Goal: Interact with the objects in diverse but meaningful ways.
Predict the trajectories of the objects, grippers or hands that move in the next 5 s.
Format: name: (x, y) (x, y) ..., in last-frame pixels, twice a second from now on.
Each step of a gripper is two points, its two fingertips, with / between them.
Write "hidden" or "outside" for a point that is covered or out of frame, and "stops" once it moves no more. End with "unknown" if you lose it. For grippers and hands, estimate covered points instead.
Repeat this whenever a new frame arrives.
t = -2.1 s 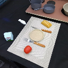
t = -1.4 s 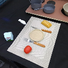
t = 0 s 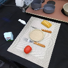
white and blue toy fish: (22, 22) (22, 22) (22, 22) (22, 22) (22, 22) (22, 22) hidden (22, 21) (21, 24) (17, 30) (14, 36)
gripper: (24, 10)/(29, 6) (23, 16)/(28, 11) (22, 19)/(28, 14) (22, 22)/(27, 17) (21, 24)/(26, 20) (22, 24)/(26, 21) (23, 24)/(25, 22) (24, 24)/(26, 23) (21, 26)/(23, 24) (16, 32)/(19, 31) (13, 37)/(17, 36)

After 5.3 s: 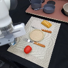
white and blue toy fish: (12, 39) (15, 42) (17, 44) (18, 45) stops
gripper: (11, 42)/(15, 41) (11, 47)/(14, 46) (16, 47)/(20, 47) (14, 48)/(20, 48) (13, 42)/(24, 42) (20, 32)/(32, 31) (29, 26)/(39, 24) (35, 21)/(44, 18) (39, 16)/(47, 13) (42, 11)/(49, 7) (44, 7)/(50, 3)

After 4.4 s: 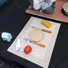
gripper: (41, 12)/(49, 8) (43, 8)/(50, 4) (44, 4)/(50, 0) (44, 1)/outside outside outside outside (32, 1)/outside (30, 3)/(35, 0) (30, 5)/(35, 2) (30, 6)/(35, 3)

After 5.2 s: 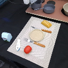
gray two-handled pot: (36, 4) (36, 3) (33, 3) (30, 2) (27, 1) (24, 3) (21, 10) (20, 15) (19, 19) (17, 23) (17, 24)
gripper: (31, 6)/(34, 4) (32, 5)/(32, 5) (29, 5)/(29, 5) (25, 4)/(25, 4) (22, 2)/(22, 1) (17, 3)/(17, 3) (14, 11)/(14, 11) (14, 16)/(14, 16) (14, 20)/(14, 20) (11, 23)/(11, 23) (11, 26)/(11, 26)

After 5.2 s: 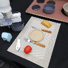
gripper: (11, 26)/(11, 26) (7, 23)/(13, 22) (8, 22)/(17, 19) (14, 20)/(23, 17) (18, 16)/(27, 13) (23, 14)/(31, 10) (27, 14)/(35, 10) (31, 13)/(38, 9) (34, 12)/(41, 7) (37, 10)/(44, 6) (40, 10)/(47, 6)

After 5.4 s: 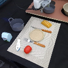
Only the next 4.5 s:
gray long-handled pan: (48, 9) (48, 9) (48, 9) (48, 9) (48, 9) (47, 9) (48, 6) (48, 3) hidden hidden
gripper: (42, 11)/(48, 6) (43, 11)/(48, 7) (42, 13)/(47, 8) (42, 13)/(47, 9) (42, 13)/(45, 11) (44, 12)/(45, 11) (45, 10)/(45, 10) (47, 1)/(47, 1) outside outside

